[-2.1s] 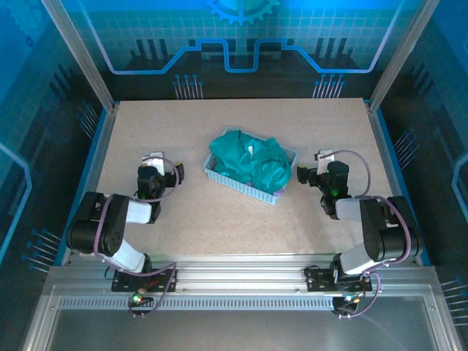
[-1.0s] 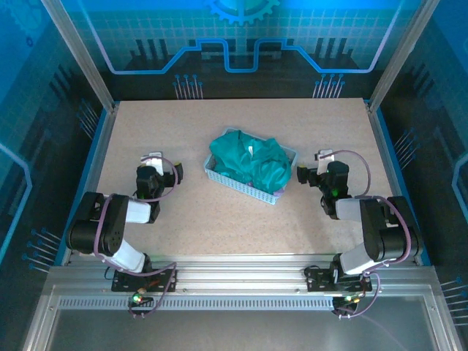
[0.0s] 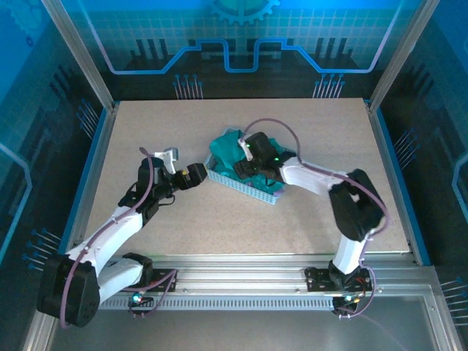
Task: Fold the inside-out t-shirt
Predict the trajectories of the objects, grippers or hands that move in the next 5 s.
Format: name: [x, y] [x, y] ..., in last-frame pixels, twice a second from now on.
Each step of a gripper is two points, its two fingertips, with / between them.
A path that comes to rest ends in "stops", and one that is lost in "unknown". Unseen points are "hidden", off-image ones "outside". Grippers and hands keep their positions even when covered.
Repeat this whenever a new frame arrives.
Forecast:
teal t-shirt: [251, 160] [268, 145] [285, 130] [298, 121] [296, 131] [294, 131] [288, 136] [274, 134] [256, 132] [249, 144] [243, 156]
light blue plastic basket: [250, 167] [249, 166] [248, 166] [246, 164] [227, 154] [162, 135] [132, 129] [117, 124] stops
purple garment: [249, 168] [247, 167] [245, 167] [242, 165] [224, 155] [162, 135] [134, 125] [118, 121] stops
robot's left gripper: [186, 173]/[205, 168] [183, 179]/[203, 173] [193, 158]/[215, 154] [199, 153]/[212, 153] [196, 152]/[199, 152] [134, 160]/[135, 158] [117, 155]/[117, 153] [116, 151]/[117, 137] [109, 148]/[114, 121] [154, 166]/[167, 147] [206, 201]/[222, 198]
robot's right gripper: [239, 167]/[256, 157] [240, 150]/[240, 149] [285, 100]/[285, 100] [321, 85]/[321, 85] [310, 94]/[310, 94] [307, 98]/[308, 97] [300, 100]/[301, 100] [283, 99]/[284, 99] [273, 101]/[274, 101] [227, 124]/[241, 119] [285, 186]/[300, 185]

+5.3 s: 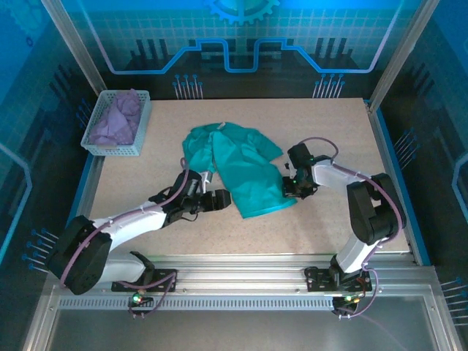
teal t-shirt: [239, 164] [244, 163] [244, 163] [243, 164] [243, 166] [243, 170] [238, 177] [234, 181] [235, 179] [237, 175] [242, 154]
robot's left gripper: [214, 201]/[230, 199] [218, 192]/[234, 192] [217, 188]/[235, 194] [223, 178]/[233, 181] [217, 174]/[217, 174] [213, 175]/[213, 175] [209, 204]/[210, 204] [203, 219]/[204, 219] [201, 218]/[202, 218] [201, 215]/[201, 215] [208, 154]/[209, 154]
robot's right gripper: [286, 194]/[291, 194] [262, 133]/[262, 133] [227, 119]/[227, 119] [223, 121]/[223, 121] [238, 130]/[239, 130] [256, 158]/[268, 155] [242, 168]/[255, 165] [228, 173]/[239, 167] [232, 170]/[232, 170] [252, 144]/[252, 144] [285, 106]/[285, 106]

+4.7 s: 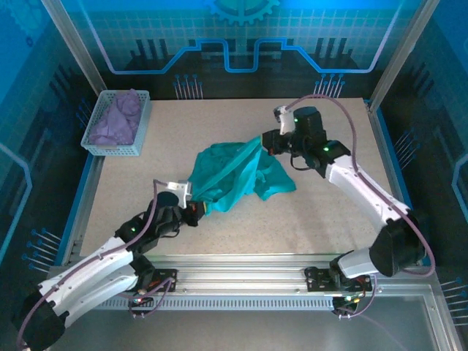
teal t-shirt: [238, 174] [245, 141] [235, 161] [242, 163] [254, 162] [261, 160] [259, 159] stops
robot's left gripper: [203, 204]/[204, 204] [194, 127]/[195, 128] [198, 102]/[198, 102] [194, 41]/[196, 41] [231, 203]/[234, 205] [242, 196]/[254, 207] [281, 192]/[294, 208] [277, 195]/[282, 201] [273, 180]/[273, 181] [268, 172]/[269, 172] [268, 165]/[269, 165]
robot's right gripper: [262, 138]/[262, 138] [320, 101]/[320, 101] [322, 92]/[322, 92] [320, 47]/[320, 47] [320, 168]/[321, 168] [312, 174]/[312, 174] [311, 162]/[311, 162] [313, 161]/[313, 161] [314, 155]/[328, 157] [265, 202]/[275, 196] [255, 193]/[263, 187]

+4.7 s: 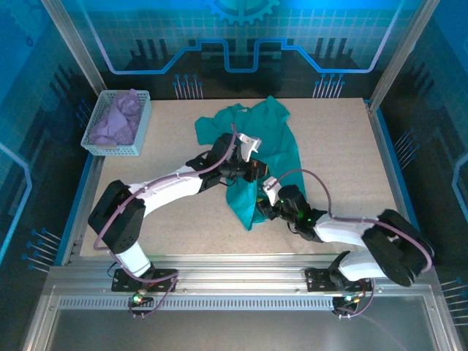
teal t-shirt: [256, 154] [257, 160] [257, 167] [260, 171] [254, 164] [249, 162] [244, 160] [242, 154] [245, 158] [244, 169] [243, 172]
robot's left gripper: [267, 169]/[267, 169] [269, 165]/[270, 165] [278, 159]/[278, 159] [279, 145]/[280, 146] [277, 132]/[277, 133] [239, 115]/[240, 115] [203, 127]/[204, 127] [207, 142]/[208, 142] [202, 155]/[204, 154] [216, 158]/[230, 159] [235, 158]/[239, 159]
robot's right gripper: [258, 199]/[266, 192] [254, 186]/[261, 180] [257, 173]/[267, 167] [257, 179]/[270, 171] [255, 176]/[272, 167] [264, 174]/[264, 174] [254, 164]/[254, 164] [242, 139]/[242, 139] [252, 135]/[252, 135] [249, 141]/[249, 141] [248, 142]/[248, 142]

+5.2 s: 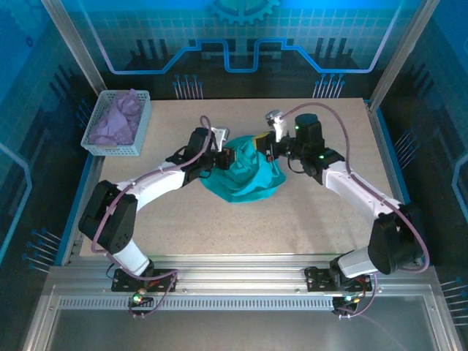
teal t-shirt: [243, 171] [246, 176] [249, 181] [250, 183] [253, 181] [257, 168] [247, 175] [249, 177] [250, 176] [252, 174] [246, 177]
robot's left gripper: [233, 154]/[233, 155] [213, 161]/[213, 161] [202, 174]/[214, 171] [225, 149]/[241, 153] [243, 160]/[251, 164] [219, 126]/[219, 126] [207, 118]/[208, 118] [214, 173]/[230, 173] [246, 191]/[250, 192] [219, 149]/[219, 149] [224, 144]/[224, 144]
robot's right gripper: [254, 140]/[254, 140] [270, 139]/[270, 139] [269, 181]/[269, 181] [270, 183]/[270, 183] [269, 175]/[269, 175] [279, 134]/[279, 134] [280, 173]/[280, 173] [277, 169]/[277, 169] [276, 164]/[276, 164] [297, 155]/[297, 155] [273, 189]/[278, 185]

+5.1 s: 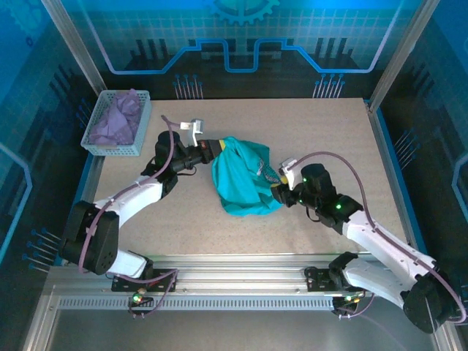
teal t-shirt: [244, 178] [244, 178] [243, 178] [243, 176] [247, 178] [249, 179] [251, 180] [247, 169] [241, 152] [223, 164] [222, 164]
robot's left gripper: [224, 143]/[224, 143] [225, 143]/[225, 143] [224, 145]/[224, 145] [208, 146]/[208, 146] [201, 162]/[213, 161] [229, 164]/[241, 167] [236, 158]/[245, 160] [234, 150]/[234, 150] [214, 123]/[214, 123] stops
robot's right gripper: [273, 186]/[282, 180] [260, 182]/[270, 174] [255, 172]/[255, 172] [263, 146]/[263, 146] [258, 153]/[258, 153] [258, 154]/[258, 154] [262, 156]/[262, 156] [266, 146]/[266, 146] [270, 128]/[270, 128] [269, 157]/[278, 153] [240, 182]/[248, 175]

